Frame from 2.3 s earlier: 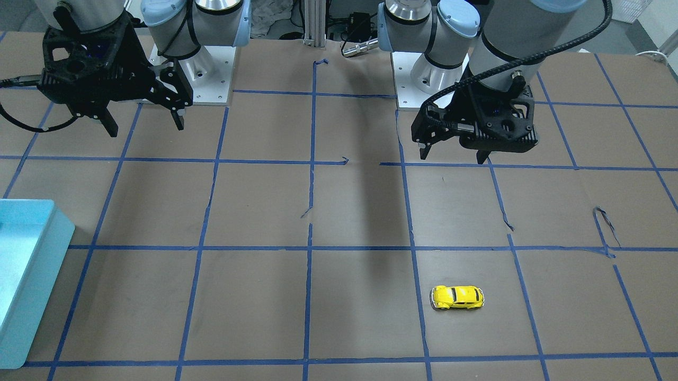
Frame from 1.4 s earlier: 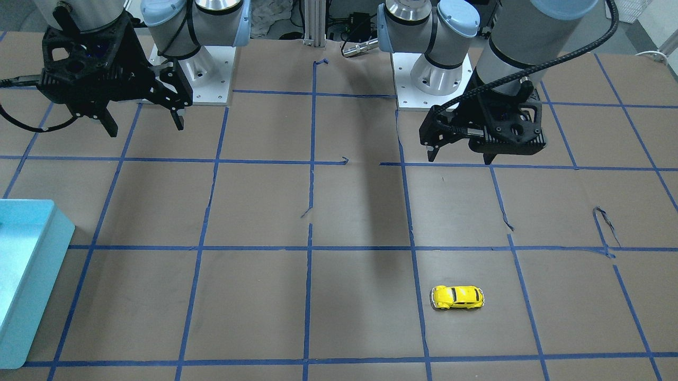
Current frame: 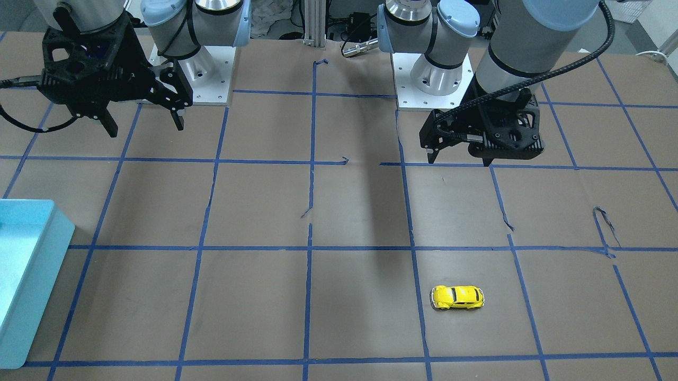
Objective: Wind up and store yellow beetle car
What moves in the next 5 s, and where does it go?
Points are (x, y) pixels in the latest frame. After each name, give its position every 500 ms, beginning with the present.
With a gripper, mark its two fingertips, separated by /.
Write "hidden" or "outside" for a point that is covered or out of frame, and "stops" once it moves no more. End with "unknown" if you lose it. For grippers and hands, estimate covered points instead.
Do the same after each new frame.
yellow beetle toy car: (458, 297) (458, 297) (458, 297) (458, 297) (458, 297) (458, 297) (458, 297) (456, 297) (455, 297) (452, 297) (420, 296)
robot's left gripper: (481, 162)/(431, 160) (481, 163)/(431, 160) (502, 181)/(454, 186) (507, 205)/(478, 230) (492, 234)/(489, 272) (478, 258)/(486, 297) (471, 271)/(480, 311) (464, 275)/(471, 315) (460, 277)/(467, 314) (455, 288)/(458, 306) (440, 293)/(445, 313)

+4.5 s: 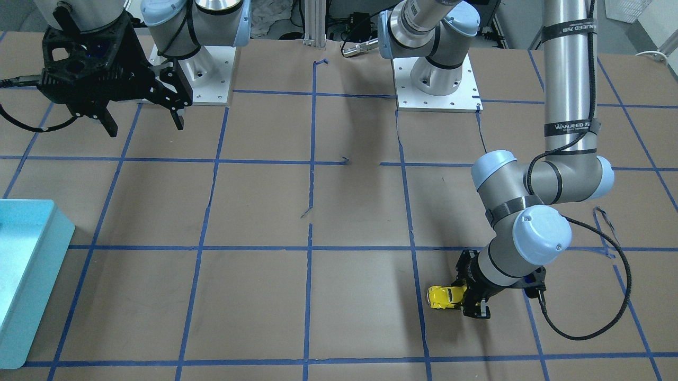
yellow beetle toy car: (453, 297) (421, 296) (389, 295) (383, 291) (400, 297) (417, 304) (438, 305) (461, 306) (483, 306) (506, 304) (529, 302)
robot's left gripper: (455, 288)/(458, 306) (442, 293)/(447, 313) (393, 286)/(396, 305) (383, 281)/(386, 300) (395, 284)/(396, 303) (416, 293)/(419, 313) (434, 297)/(436, 317) (460, 298)/(463, 318) (486, 298)/(489, 317) (515, 296)/(518, 314) (535, 293)/(539, 311)

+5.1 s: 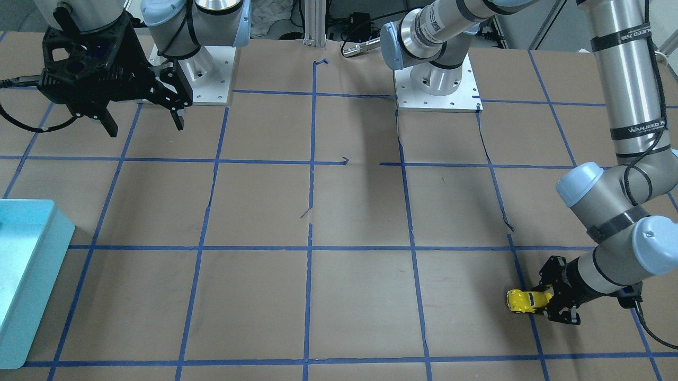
yellow beetle toy car: (532, 302) (495, 299) (418, 294) (235, 285) (110, 279) (86, 277) stops
robot's left gripper: (537, 293)/(540, 311) (543, 285)/(551, 320) (554, 274)/(557, 315) (580, 256)/(556, 288) (567, 229)/(521, 247) (544, 215)/(492, 220) (533, 183)/(480, 181) (517, 164)/(465, 162) (508, 165)/(458, 162) stops
robot's right gripper: (180, 127)/(120, 134) (180, 127)/(120, 134) (180, 127)/(120, 134) (180, 127)/(120, 134) (180, 127)/(120, 134) (179, 126)/(118, 140) (122, 154)/(71, 188) (69, 203)/(36, 248) (76, 252)/(64, 297) (90, 258)/(81, 299) (90, 256)/(80, 296)

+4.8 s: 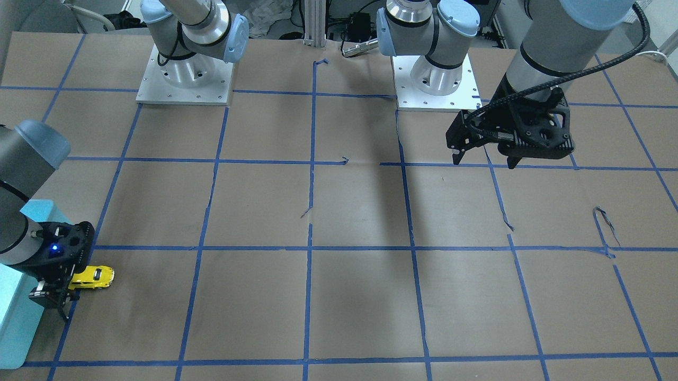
yellow beetle toy car: (86, 277) (86, 277) (85, 276) (81, 273) (78, 270) (62, 264) (46, 258) hidden hidden hidden hidden
robot's left gripper: (506, 165)/(456, 162) (506, 166)/(457, 163) (508, 168)/(458, 165) (510, 170)/(460, 167) (510, 171)/(459, 168) (511, 172)/(460, 169) (514, 174)/(462, 171) (514, 176)/(463, 173) stops
robot's right gripper: (88, 257)/(78, 298) (96, 255)/(85, 295) (98, 254)/(87, 294) (99, 260)/(92, 284) (88, 261)/(81, 281) (70, 260)/(60, 281) (58, 250)/(49, 273) (14, 243)/(10, 265) outside outside outside

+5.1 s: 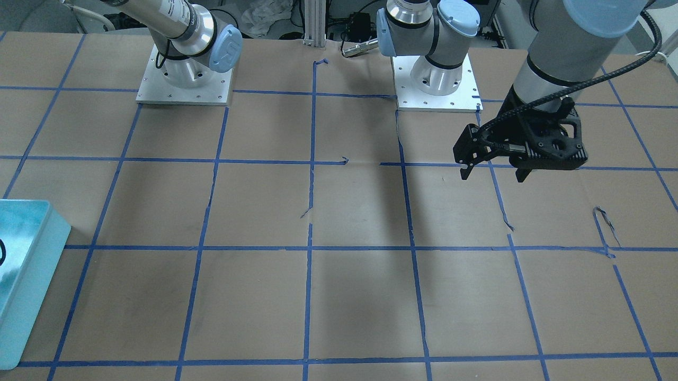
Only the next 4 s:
robot's left gripper: (515, 178)/(464, 176) (508, 180)/(458, 177) (501, 178)/(452, 174) (499, 178)/(450, 174) (500, 176)/(451, 173) stops
robot's right gripper: outside outside outside/(3, 272) outside outside (31, 201)/(62, 233) (127, 181)/(126, 227) (150, 170)/(108, 211) (156, 161)/(91, 179)

